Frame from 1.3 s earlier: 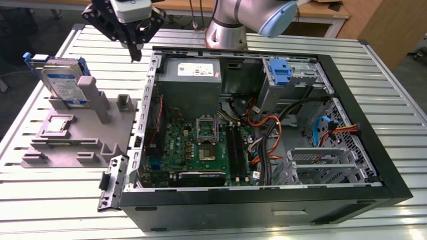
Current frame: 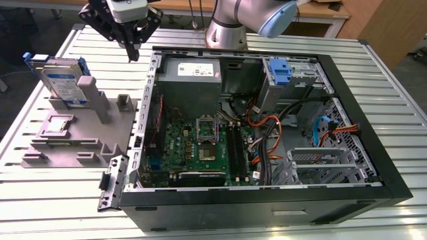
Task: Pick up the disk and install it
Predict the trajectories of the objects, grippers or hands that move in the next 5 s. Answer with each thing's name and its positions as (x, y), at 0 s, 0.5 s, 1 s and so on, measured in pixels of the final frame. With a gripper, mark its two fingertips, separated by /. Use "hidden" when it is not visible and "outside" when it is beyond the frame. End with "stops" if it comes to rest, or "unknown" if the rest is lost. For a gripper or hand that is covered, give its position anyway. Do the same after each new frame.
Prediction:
gripper: (137, 60)/(137, 60) (136, 60)/(136, 60) (135, 59)/(135, 59) (134, 60)/(133, 60) (133, 60)/(133, 60) (132, 60)/(132, 60) (131, 60)/(131, 60) (130, 60)/(129, 60) stops

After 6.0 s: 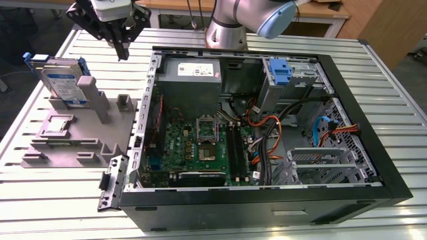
gripper: (126, 59)/(126, 59) (126, 59)/(126, 59) (126, 59)/(126, 59) (122, 58)/(122, 58) (114, 58)/(114, 58) (111, 58)/(111, 58) (111, 58)/(111, 58) (110, 58)/(110, 58) (108, 58)/(108, 58) (106, 58)/(106, 58) (104, 58)/(104, 58)

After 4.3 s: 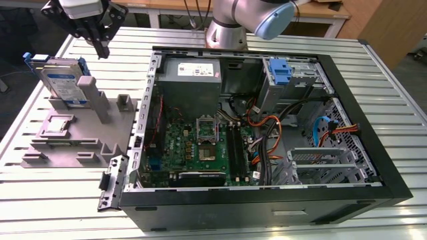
gripper: (107, 58)/(107, 58) (105, 58)/(105, 58) (104, 58)/(104, 58) (103, 58)/(103, 58) (102, 58)/(102, 58) (101, 58)/(101, 58) (101, 58)/(101, 58) (100, 58)/(100, 58) stops

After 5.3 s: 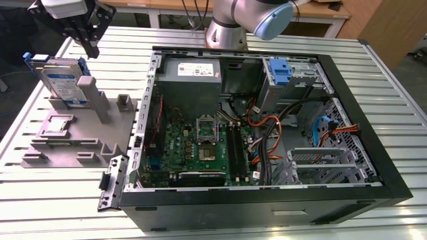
gripper: (96, 58)/(96, 58) (95, 58)/(95, 58) (94, 58)/(94, 58) (92, 58)/(92, 58) (92, 58)/(92, 58) (90, 57)/(90, 57) (85, 57)/(85, 57) (79, 56)/(79, 56) (78, 53)/(78, 53) (72, 52)/(72, 52) (67, 52)/(66, 52)

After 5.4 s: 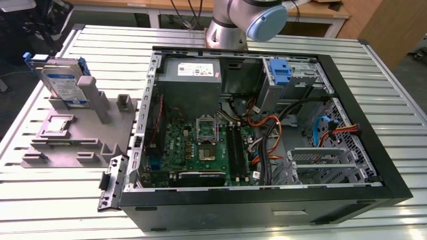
gripper: (62, 52)/(61, 52) (54, 51)/(53, 51) (45, 51)/(45, 51) (37, 51)/(37, 51) stops

